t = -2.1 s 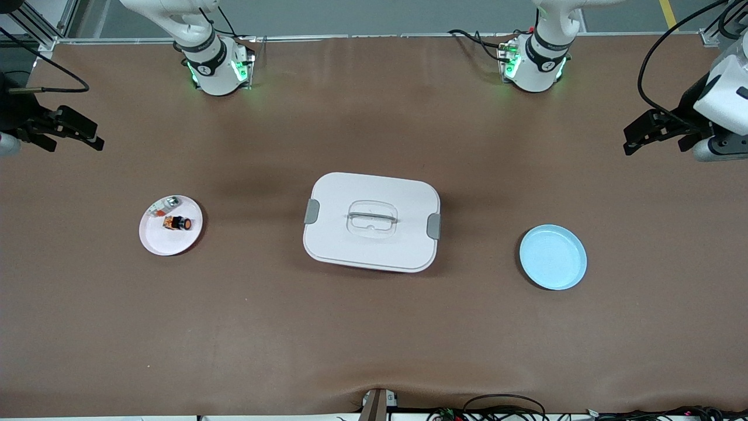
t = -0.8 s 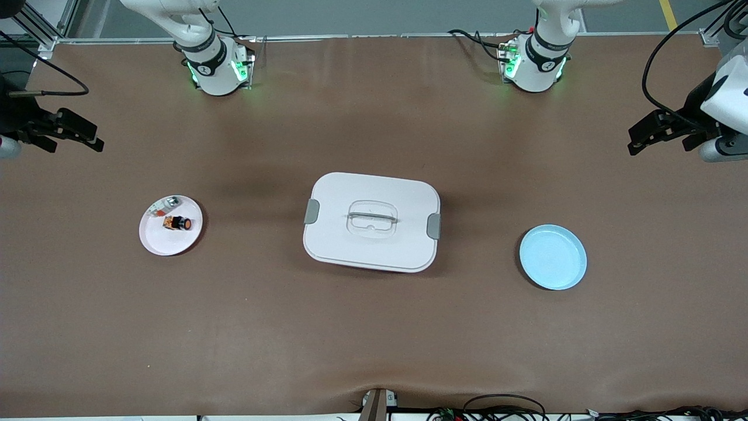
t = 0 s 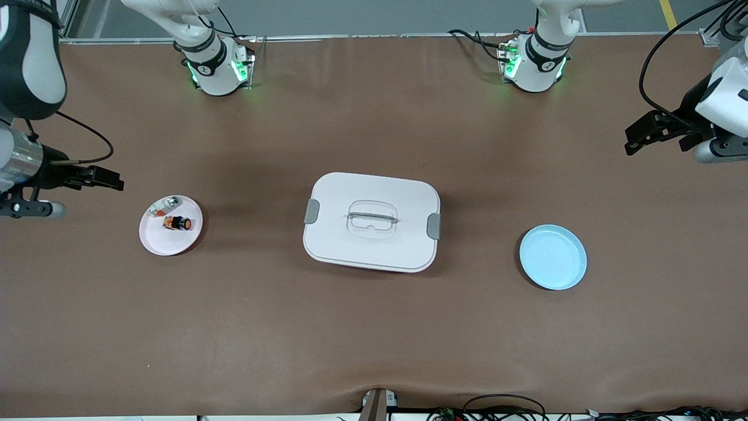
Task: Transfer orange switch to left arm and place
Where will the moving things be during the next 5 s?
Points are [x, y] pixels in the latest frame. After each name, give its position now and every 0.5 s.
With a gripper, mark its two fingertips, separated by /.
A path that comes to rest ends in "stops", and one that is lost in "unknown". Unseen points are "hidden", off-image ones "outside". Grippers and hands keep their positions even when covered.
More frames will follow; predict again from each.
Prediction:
orange and black switch: [178, 222] [178, 222] [178, 222] [178, 222] [178, 222] [179, 222] [180, 222] [180, 222] [179, 221] [172, 210] [191, 190]
robot's right gripper: [82, 186]/[121, 186] [100, 206]/[135, 206] [123, 216]/[156, 216] [140, 222]/[170, 222] [148, 224]/[178, 224] [159, 223]/[188, 224] [162, 222]/[191, 223] [167, 222]/[189, 223] [168, 222]/[189, 223] [155, 213]/[177, 213] [161, 184]/[187, 187]

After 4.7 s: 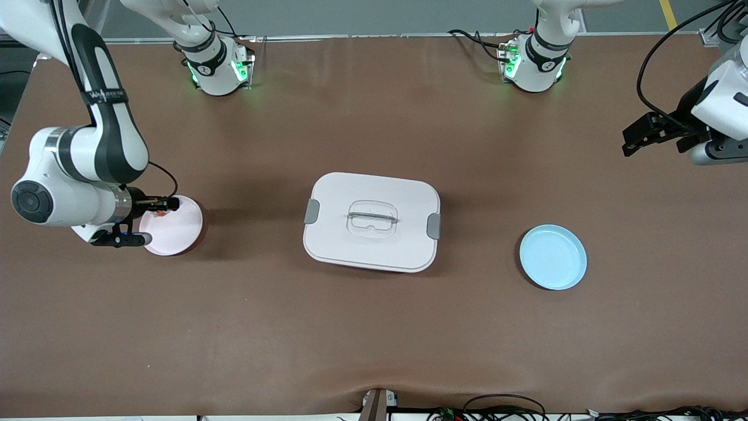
orange and black switch: [167, 203] [209, 180] [308, 154] [383, 146] [428, 147] [449, 148] [453, 149] [453, 149] [453, 149] [454, 154] [477, 176]
robot's left gripper: [626, 152]/[676, 149] [626, 152]/[676, 149] [623, 152]/[672, 149] [590, 146]/[635, 147] [547, 144]/[584, 149] [498, 144]/[529, 155] [465, 143]/[491, 154] [449, 141]/[472, 152] [443, 152]/[458, 159] [444, 154]/[456, 159] [466, 170]/[478, 175]
robot's right gripper: [152, 203]/[176, 203] [186, 172]/[214, 178] [295, 137]/[319, 150] [382, 135]/[400, 154] [427, 139]/[439, 164] [457, 141]/[464, 168] [458, 143]/[464, 169] [458, 143]/[464, 170] stops

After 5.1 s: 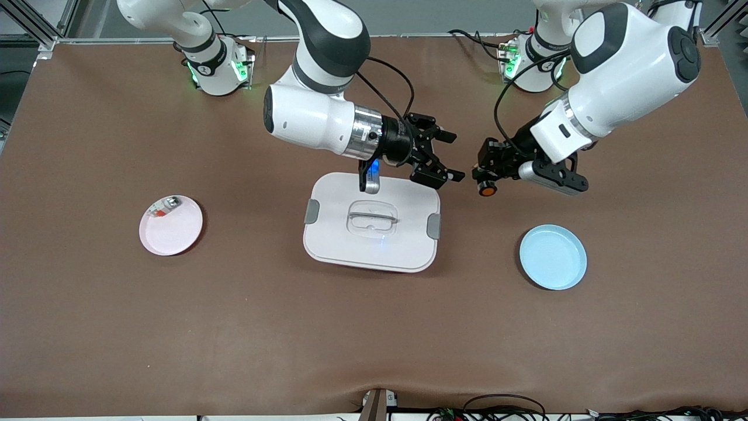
orange and black switch: [486, 184] [526, 203] [550, 225] [561, 249] [565, 261] [561, 261] stops
robot's left gripper: [474, 175]/[486, 179] [518, 195]/[530, 201] [549, 216]/[560, 224] [565, 244]/[572, 254] [565, 258]/[569, 269] [562, 258]/[564, 269] [560, 253]/[561, 264] [561, 245]/[567, 273] [578, 243]/[594, 275] [600, 227]/[633, 253] [631, 224]/[672, 240]
robot's right gripper: [456, 140]/[464, 176] [441, 145]/[452, 177] [387, 143]/[406, 160] [305, 161]/[331, 169] [206, 189]/[234, 189] [129, 186]/[163, 183] [89, 161]/[130, 157] [80, 147]/[122, 145] [67, 142]/[111, 141] [61, 136]/[107, 134] [57, 133]/[103, 131]

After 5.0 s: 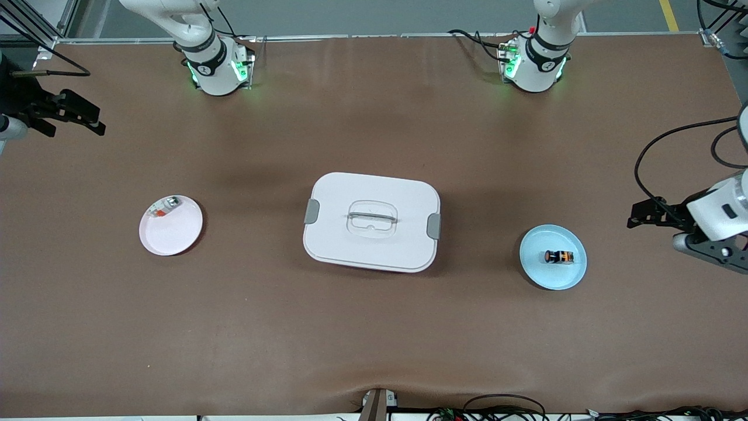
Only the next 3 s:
robot's left gripper: [631, 224]/[672, 240] [642, 212]/[688, 215] [648, 197]/[698, 198] [650, 170]/[700, 169] [642, 144]/[692, 142] [639, 140]/[689, 139] [635, 140]/[685, 139]
robot's right gripper: [57, 133]/[103, 131] [56, 133]/[102, 131] [55, 133]/[101, 132] [53, 133]/[99, 131] [44, 131]/[90, 132] stops

